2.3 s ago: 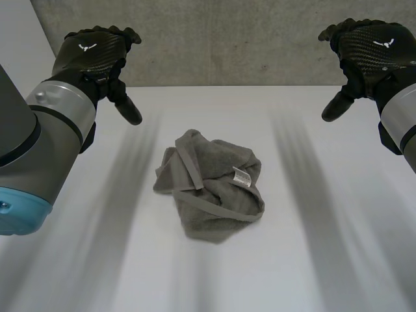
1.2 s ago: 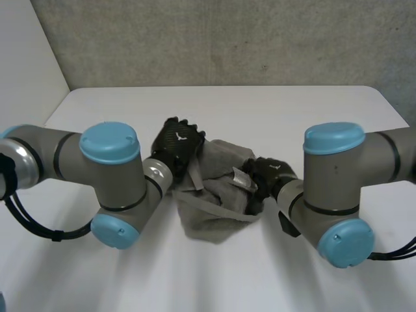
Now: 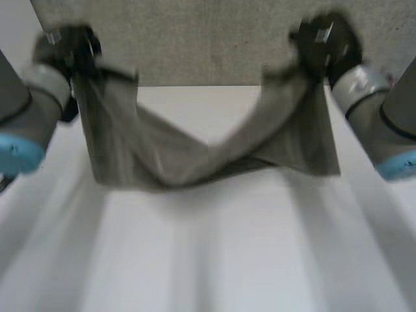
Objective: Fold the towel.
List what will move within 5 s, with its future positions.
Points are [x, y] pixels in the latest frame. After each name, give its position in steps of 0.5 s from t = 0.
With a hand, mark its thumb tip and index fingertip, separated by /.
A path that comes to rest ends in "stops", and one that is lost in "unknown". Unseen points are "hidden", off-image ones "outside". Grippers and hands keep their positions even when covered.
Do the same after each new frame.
gray towel: [207, 140] [204, 93] [211, 179] [216, 181] [215, 181] [214, 181] [213, 181] [210, 181] [200, 183] [208, 164] [215, 156]
left robot hand: [95, 73]/[98, 55] outside [114, 163]/[126, 131] [129, 199]/[153, 145] [146, 225]/[175, 179] [155, 225]/[178, 190] [163, 224]/[182, 201] [122, 205]/[131, 186] [119, 220]/[133, 194] [105, 173]/[117, 146] [99, 144]/[111, 118]
right robot hand: [308, 73]/[294, 44] outside [314, 169]/[290, 137] [312, 205]/[281, 150] [297, 227]/[276, 174] [304, 212]/[287, 169] [311, 197]/[297, 164] [316, 191]/[304, 161] [316, 196]/[303, 164] [340, 161]/[325, 137] [349, 140]/[331, 121]

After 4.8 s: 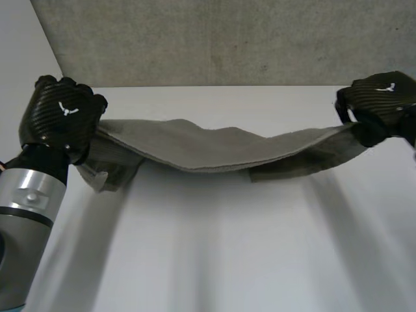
gray towel: [214, 149] [216, 168] [207, 86] [209, 141] [219, 170] [219, 181] [218, 182] [219, 174] [220, 174] [221, 185] [222, 177]
left robot hand: [93, 135]/[103, 109] [108, 157]/[122, 133] [99, 83]/[106, 56] [124, 173]/[132, 147] [108, 195]/[122, 169] [106, 217]/[118, 192] [94, 230]/[106, 199] [65, 209]/[78, 178] [66, 181]/[80, 152] [99, 171]/[112, 144] [116, 157]/[128, 130]
right robot hand: [359, 135]/[342, 116] [334, 149]/[315, 128] [336, 61]/[322, 33] [333, 151]/[317, 126] [369, 179]/[353, 153] [379, 189]/[362, 164] [380, 191]/[364, 167] [393, 177]/[377, 151] [381, 163]/[365, 139] [350, 157]/[333, 135] [335, 148]/[322, 125]

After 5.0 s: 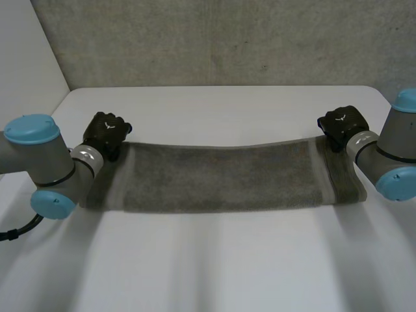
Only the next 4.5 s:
gray towel: [222, 177] [223, 181] [244, 183] [266, 184] [276, 187] [257, 189] [255, 189] [250, 189] [243, 192] [235, 194]
left robot hand: [116, 157]/[128, 130] [90, 172]/[102, 115] [98, 177]/[109, 117] [105, 182]/[116, 119] [114, 185]/[123, 119] [139, 183]/[154, 117] [169, 182]/[188, 114] [177, 185]/[196, 117] [192, 206]/[209, 143] [207, 226]/[223, 170]
right robot hand: [335, 148]/[322, 125] [351, 170]/[333, 120] [333, 157]/[314, 116] [315, 144]/[296, 112] [285, 148]/[261, 119] [271, 204]/[240, 161] [323, 198]/[304, 164] [311, 175]/[295, 144] [287, 197]/[268, 157] [263, 218]/[242, 169]

